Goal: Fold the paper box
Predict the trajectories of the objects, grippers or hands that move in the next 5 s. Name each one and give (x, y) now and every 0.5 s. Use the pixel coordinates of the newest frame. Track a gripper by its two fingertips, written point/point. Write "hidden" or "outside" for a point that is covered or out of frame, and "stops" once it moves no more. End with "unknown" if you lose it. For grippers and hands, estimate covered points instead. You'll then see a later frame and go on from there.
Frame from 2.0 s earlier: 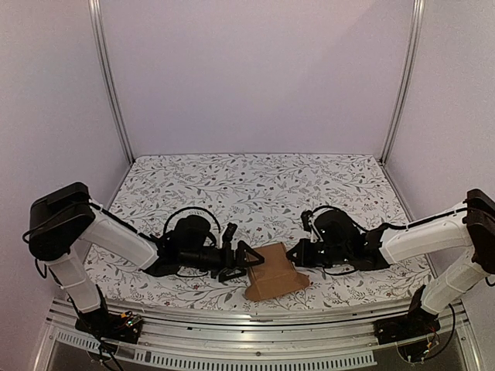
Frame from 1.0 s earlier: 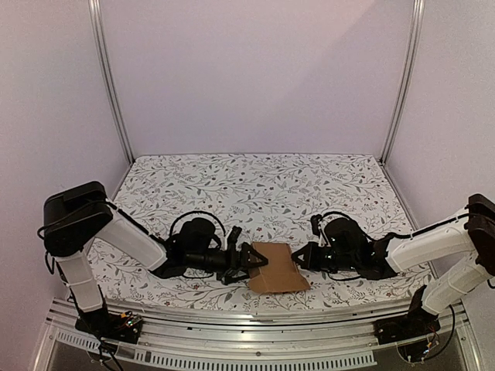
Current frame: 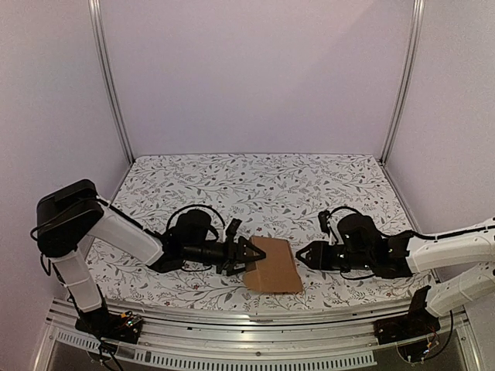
brown cardboard box: (272, 265) (258, 247) (238, 230) (232, 225) (222, 210) (219, 215) (216, 223) (216, 226) (232, 220) (256, 211) (281, 202)
robot's left gripper: (255, 265)/(264, 255) (242, 249)/(247, 236) (223, 233)/(224, 217) (222, 233)/(220, 211) (216, 219)/(210, 197) (216, 220)/(207, 199) (214, 226)/(205, 205) (215, 228)/(206, 208) (215, 228)/(199, 197) (215, 213)/(198, 184) (203, 195)/(202, 185)
robot's right gripper: (297, 255)/(306, 256) (292, 240)/(310, 227) (288, 250)/(297, 212) (269, 249)/(273, 201) (262, 246)/(262, 201) (251, 239)/(251, 199) (246, 237)/(241, 207) (242, 231)/(238, 211) (254, 227)/(253, 203) (291, 225)/(296, 196) (302, 226)/(312, 202)

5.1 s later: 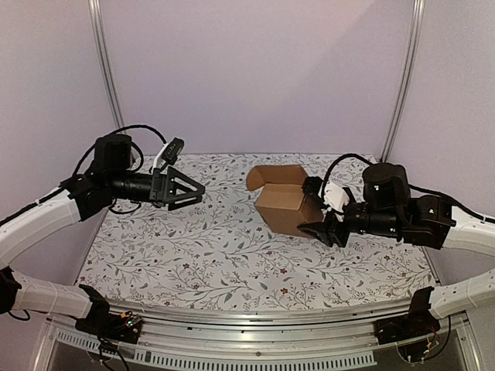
brown cardboard box: (285, 201) (262, 222) (252, 221) (250, 221) (248, 223) (244, 228) (242, 236) (244, 242) (245, 243) (245, 244) (246, 247)
robot's left gripper: (202, 198)/(204, 190) (207, 208)/(218, 208) (214, 216)/(225, 216) (218, 206)/(224, 207) (221, 207)/(222, 207) (221, 212)/(221, 212) (222, 223)/(223, 223) (227, 227)/(227, 227) (228, 228)/(228, 228) (226, 232)/(226, 232) (225, 237)/(226, 237)
robot's right gripper: (299, 227)/(308, 204) (276, 247)/(282, 229) (268, 240)/(273, 221) (267, 243)/(272, 223) (263, 246)/(268, 226) (257, 250)/(264, 230) (253, 257)/(262, 240) (254, 261)/(263, 245) stops

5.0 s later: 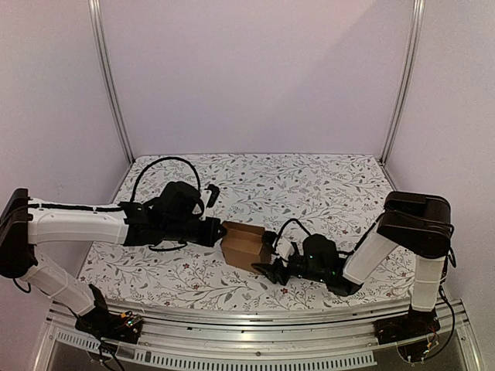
brown cardboard box: (245, 247) (250, 249) (253, 251) (256, 250) (258, 252) (260, 254) (261, 257) (263, 258) stops
robot's left gripper: (225, 236)/(226, 236) (229, 240)/(230, 240) (232, 242)/(232, 242) (235, 240)/(235, 240) (239, 242)/(239, 242) (241, 247)/(241, 247) stops
robot's right gripper: (254, 263)/(264, 247) (258, 264)/(270, 247) (264, 261)/(284, 237) (278, 240)/(300, 220) (278, 244)/(297, 232) (278, 245)/(291, 238) (285, 247)/(285, 247) (285, 248)/(285, 248) (285, 244)/(285, 244) stops

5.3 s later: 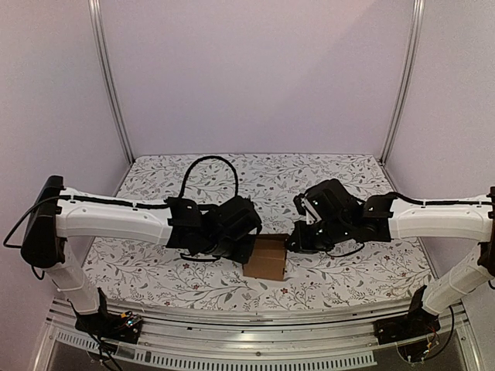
brown cardboard box: (265, 257) (265, 258) (263, 259) (261, 258) (259, 258) (259, 258) (255, 257) stops
robot's left gripper: (245, 249)/(245, 249) (243, 251)/(247, 252) (236, 257)/(256, 265) (231, 250)/(246, 259) (244, 230)/(244, 230) (251, 244)/(251, 244) (247, 254)/(248, 254) stops
robot's right gripper: (285, 247)/(285, 247) (285, 250)/(285, 250) (283, 250)/(283, 250) (280, 248)/(280, 248) (279, 247)/(279, 247) (278, 247)/(278, 247) (272, 251)/(282, 247) (271, 258)/(288, 249) (270, 228)/(273, 226) (257, 230)/(257, 230) (256, 240)/(256, 240)

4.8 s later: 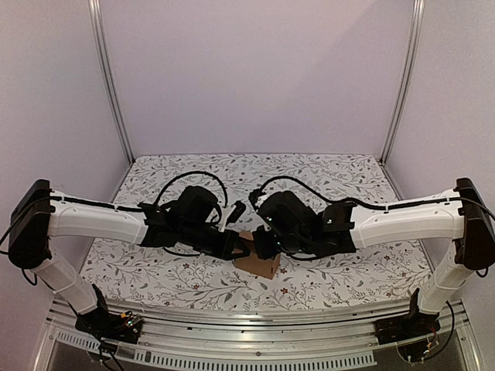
robot's left gripper: (249, 253)/(249, 253) (248, 256)/(248, 256) (239, 211)/(239, 211) (243, 239)/(243, 239) (244, 240)/(244, 240) (244, 240)/(244, 240) (244, 240)/(244, 240) (244, 240)/(244, 240) (241, 239)/(241, 239) (245, 212)/(245, 212) (244, 235)/(244, 235)
robot's right gripper: (256, 237)/(256, 237) (256, 246)/(256, 246) (255, 246)/(255, 246) (257, 246)/(257, 246) (264, 245)/(264, 245) (280, 238)/(280, 238) (275, 243)/(275, 243) (276, 248)/(276, 248) (277, 242)/(277, 242) (271, 255)/(271, 255) (276, 255)/(276, 255)

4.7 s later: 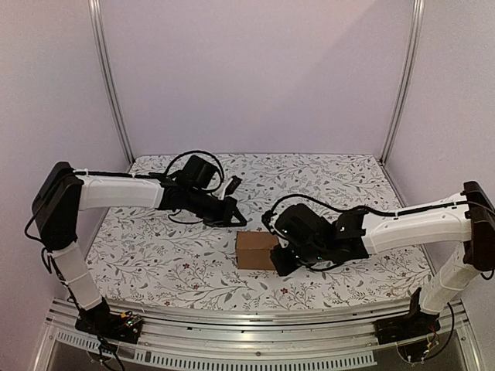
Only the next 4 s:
brown cardboard box: (258, 250) (256, 249) (251, 246) (249, 245) (249, 243) (254, 246) stops
robot's left gripper: (246, 224)/(246, 224) (240, 240)/(240, 240) (238, 237)/(238, 237) (238, 238)/(238, 238) (240, 240)/(240, 240) (244, 235)/(245, 235) (241, 230)/(241, 230) (216, 208)/(227, 210) (175, 175)/(206, 183)
robot's right gripper: (273, 258)/(273, 258) (278, 251)/(278, 251) (265, 250)/(265, 250) (259, 252)/(259, 252) (259, 257)/(259, 257) (269, 255)/(269, 255) (290, 255)/(291, 256) (297, 231)/(314, 229) (304, 195)/(336, 190)

